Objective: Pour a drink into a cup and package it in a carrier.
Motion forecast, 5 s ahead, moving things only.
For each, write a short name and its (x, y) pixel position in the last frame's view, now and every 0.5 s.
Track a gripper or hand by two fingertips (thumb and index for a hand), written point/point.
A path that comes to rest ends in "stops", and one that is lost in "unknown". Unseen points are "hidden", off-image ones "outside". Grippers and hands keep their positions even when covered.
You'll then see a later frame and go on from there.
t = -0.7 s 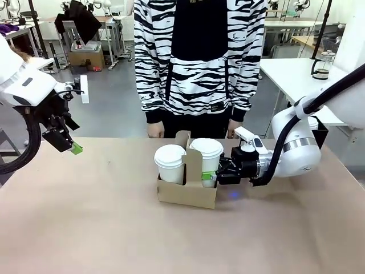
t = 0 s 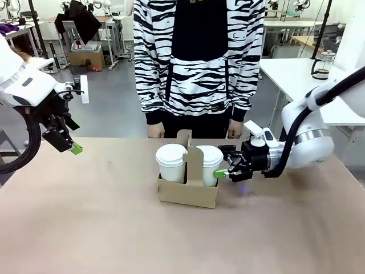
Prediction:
brown cardboard cup carrier: (188, 176) (188, 176) (188, 176) (188, 176) (188, 176) (188, 176) (193, 166) (217, 117) (263, 85) (307, 74) (324, 71)
white lidded paper cup: (172, 168) (172, 168) (172, 168) (172, 168) (172, 168) (172, 168) (179, 159) (212, 113) (266, 84) (314, 73) (330, 70)
white lidded paper cup: (208, 171) (208, 171) (208, 171) (208, 171) (208, 171) (208, 171) (208, 171) hidden (283, 74) (300, 72) (317, 70)
hand on the left: (163, 138)/(159, 145) (162, 138)/(158, 145) (161, 138)/(157, 145) (161, 138)/(157, 144) (165, 136)/(162, 141) (179, 139)/(174, 145) (202, 136)/(193, 141) (234, 91)/(227, 95) (276, 62)/(273, 66) (319, 52)/(316, 56) (340, 48)/(340, 51)
hand on the right: (230, 138)/(234, 142) (229, 137)/(233, 142) (228, 137)/(232, 142) (227, 137)/(231, 141) (226, 137)/(230, 141) (224, 131)/(225, 134) (221, 123)/(219, 126) outside outside outside outside
robot's right gripper: (205, 158)/(213, 174) (235, 151)/(239, 167) (298, 145)/(290, 159) (320, 146)/(306, 155) stops

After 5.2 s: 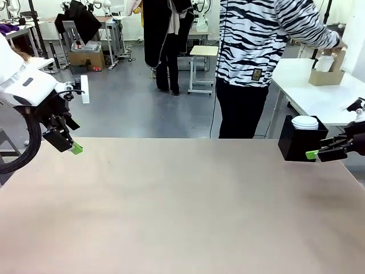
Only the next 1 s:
hand on the left: (344, 47)/(347, 49) (279, 94)/(275, 99) (267, 105)/(270, 108)

